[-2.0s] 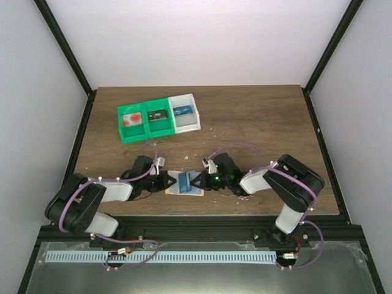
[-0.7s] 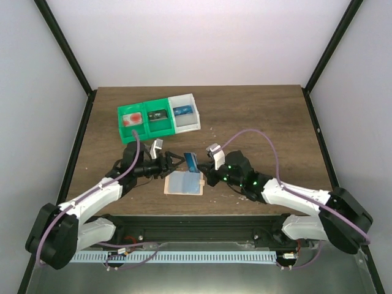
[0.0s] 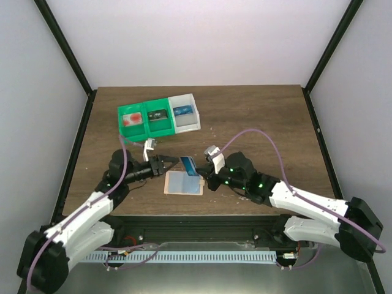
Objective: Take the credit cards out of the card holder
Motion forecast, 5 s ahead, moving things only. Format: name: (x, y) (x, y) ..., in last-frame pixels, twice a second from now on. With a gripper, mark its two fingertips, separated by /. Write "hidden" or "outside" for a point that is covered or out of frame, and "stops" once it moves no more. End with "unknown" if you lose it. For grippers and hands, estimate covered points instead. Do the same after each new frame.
blue credit card: (189, 166) (187, 158) (185, 156) (182, 157) (185, 155) (189, 153) (187, 141) (180, 112) (183, 103) stops
robot's left gripper: (178, 161)/(180, 160) (179, 153)/(185, 165) (183, 160)/(187, 177) (182, 162)/(185, 177) (181, 166)/(181, 167) (184, 160)/(184, 160) (177, 139)/(177, 139) (172, 110)/(172, 110) (181, 104)/(181, 104) (180, 104)/(180, 104) (180, 97)/(180, 97)
robot's right gripper: (196, 169)/(196, 169) (193, 159)/(193, 159) (190, 158)/(190, 158) (188, 158)/(188, 158) (187, 159)/(187, 159) (195, 157)/(199, 159) (208, 165)/(214, 160) (207, 169)/(215, 164) (208, 165)/(218, 158) stops

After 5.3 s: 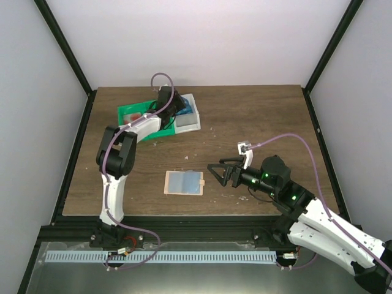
blue credit card: (182, 104) (183, 107) (183, 107) (182, 105) (179, 100) (166, 120) (164, 124) (163, 127) (164, 126) (168, 122) (174, 109)
robot's left gripper: (180, 99)/(180, 99) (180, 100)/(180, 100) (181, 100)/(181, 100) (180, 100)/(180, 100) (175, 87)/(175, 87) (160, 122)/(160, 122) (159, 123)/(159, 123) (159, 124)/(159, 124) (159, 123)/(159, 123) (164, 118)/(164, 118) (170, 105)/(170, 105)
robot's right gripper: (208, 165)/(220, 159) (208, 164)/(220, 159) (208, 163)/(221, 158) (209, 161)/(223, 157) (208, 132)/(220, 131) (192, 121)/(203, 120) (190, 117)/(201, 116) (193, 117)/(197, 117) (193, 124)/(196, 124) (192, 127)/(203, 127) (198, 129)/(217, 127)

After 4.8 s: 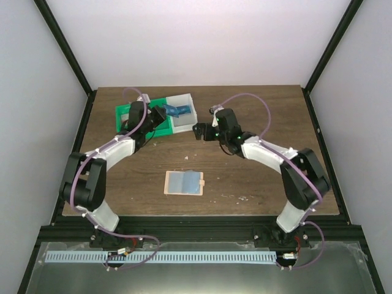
blue credit card: (171, 111) (178, 107) (181, 108) (181, 108) (181, 107) (181, 102) (172, 105) (172, 112) (171, 113) (172, 113) (175, 114)
blue patterned card: (181, 110) (181, 110) (181, 110) (181, 109) (180, 108) (180, 108) (180, 108) (180, 108) (180, 108) (181, 115) (181, 118)
robot's left gripper: (165, 108)/(165, 108) (175, 104)/(175, 104) (176, 102)/(176, 102) (177, 105)/(178, 104) (178, 103)/(178, 103) (180, 103)/(180, 103) (167, 104)/(167, 104) (165, 109)/(165, 109) (165, 109)/(165, 109) (165, 109)/(165, 109) (170, 111)/(170, 111)
robot's right gripper: (193, 127)/(212, 125) (202, 125)/(221, 122) (207, 122)/(227, 118) (209, 123)/(230, 119) (210, 123)/(230, 119) (212, 125)/(224, 124) (199, 121)/(207, 121) (191, 113)/(197, 113) (192, 116)/(195, 116) (187, 128)/(190, 128) (186, 137)/(195, 137)

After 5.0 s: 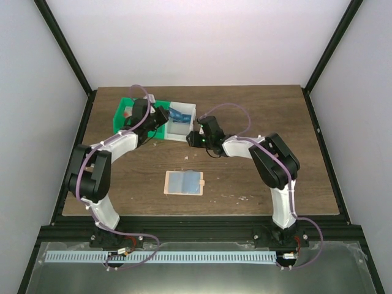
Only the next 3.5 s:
blue credit card: (175, 114) (178, 111) (182, 111) (182, 113) (182, 115) stops
robot's left gripper: (169, 111)/(169, 111) (174, 106)/(174, 106) (179, 105)/(179, 105) (181, 107)/(181, 107) (180, 106)/(182, 105) (176, 104)/(186, 101) (166, 91)/(184, 88) (158, 125)/(172, 130)
robot's right gripper: (186, 137)/(194, 137) (189, 129)/(207, 129) (200, 127)/(218, 129) (200, 126)/(219, 128) (201, 125)/(219, 126) (202, 125)/(220, 126) (222, 125)/(243, 126) (235, 133)/(255, 133)

